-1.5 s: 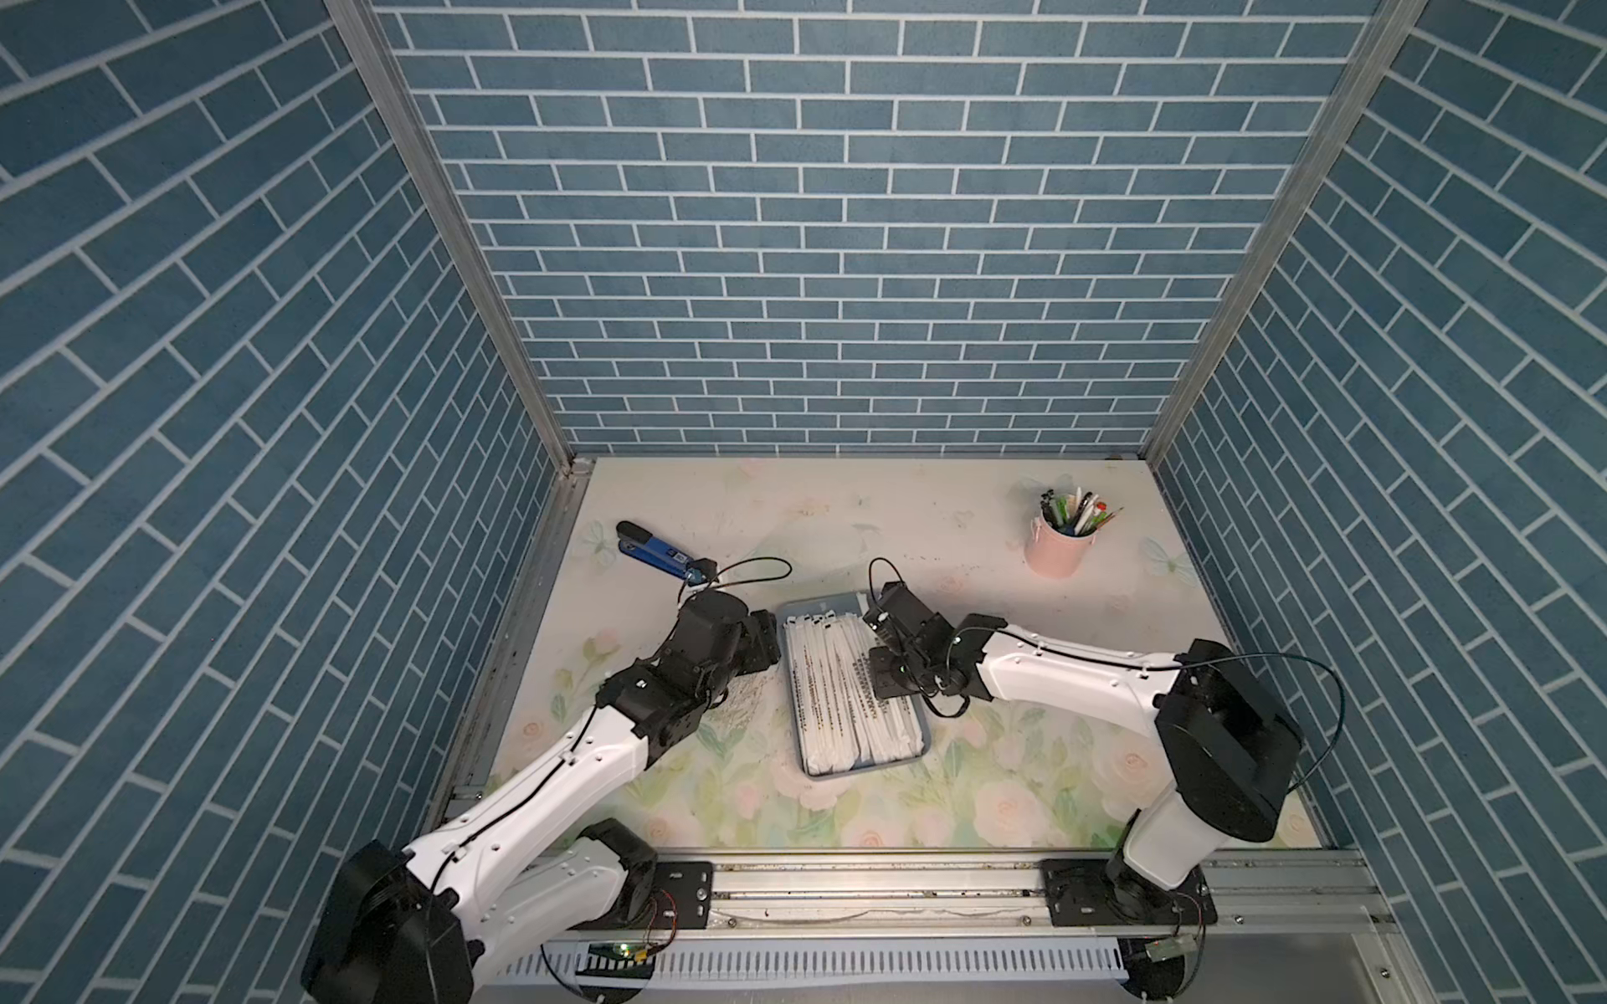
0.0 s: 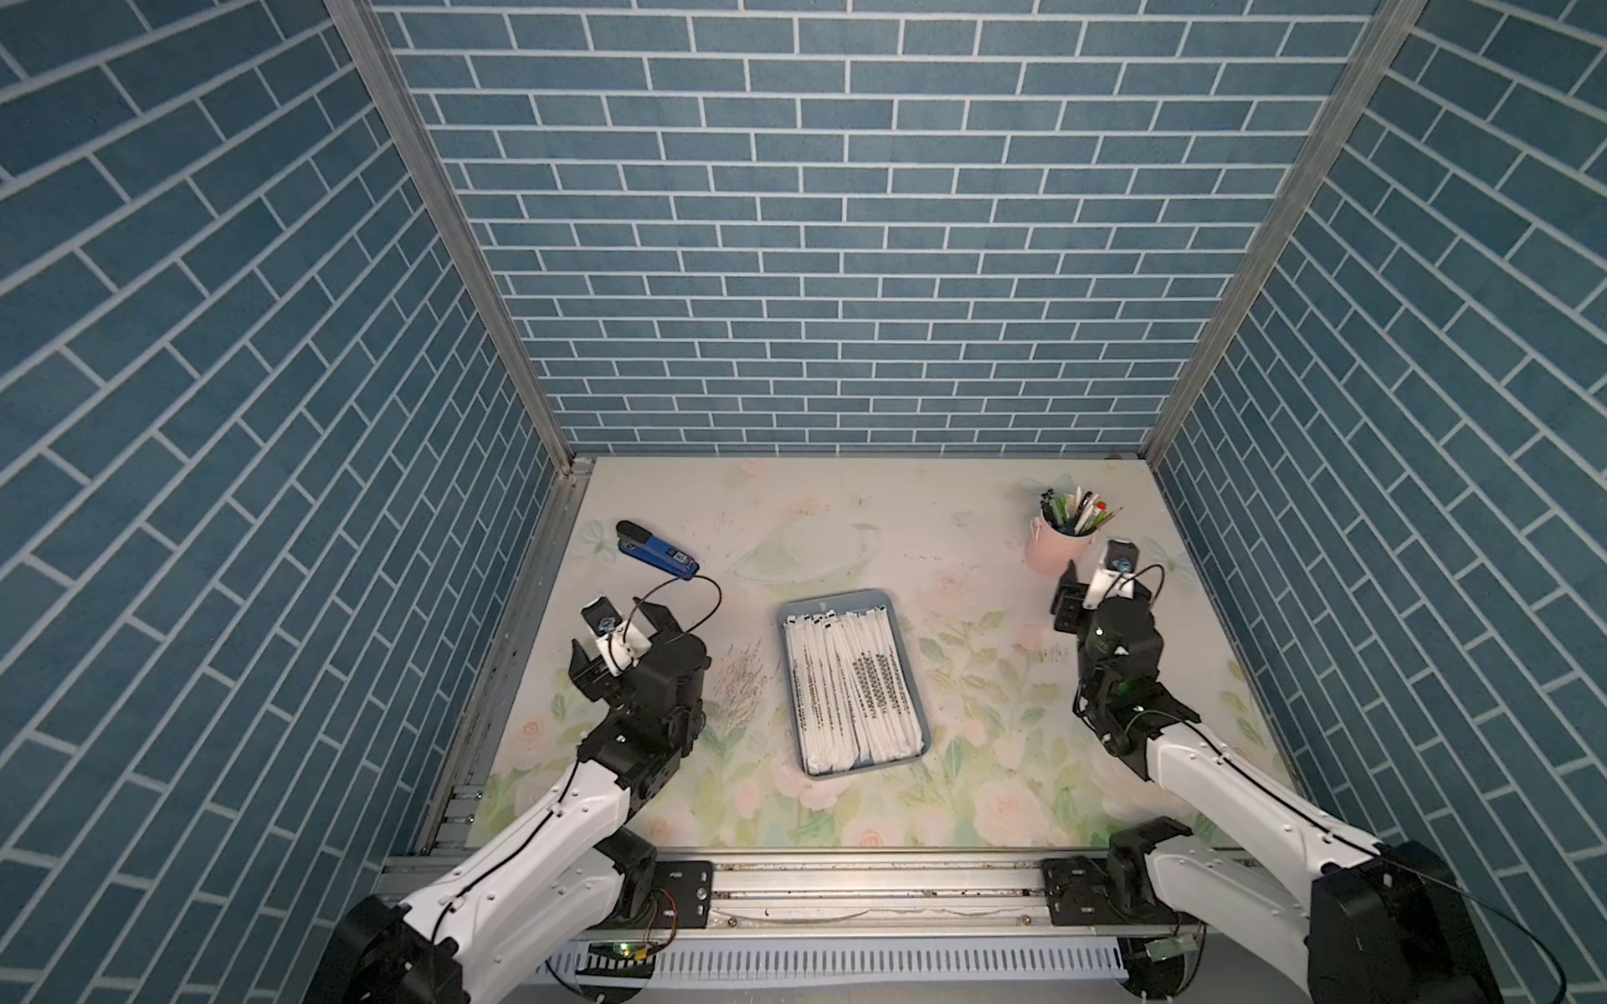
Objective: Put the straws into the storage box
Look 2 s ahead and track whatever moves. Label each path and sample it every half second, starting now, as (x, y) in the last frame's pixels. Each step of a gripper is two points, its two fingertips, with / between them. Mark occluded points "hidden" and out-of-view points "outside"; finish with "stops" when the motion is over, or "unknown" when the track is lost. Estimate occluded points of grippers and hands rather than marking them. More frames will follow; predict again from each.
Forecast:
robot's left gripper: (581, 640)/(639, 602) (592, 615)/(657, 596) (614, 593)/(677, 585) stops
robot's right gripper: (1069, 564)/(1116, 571) (1095, 596)/(1139, 606) (1073, 590)/(1127, 596) stops

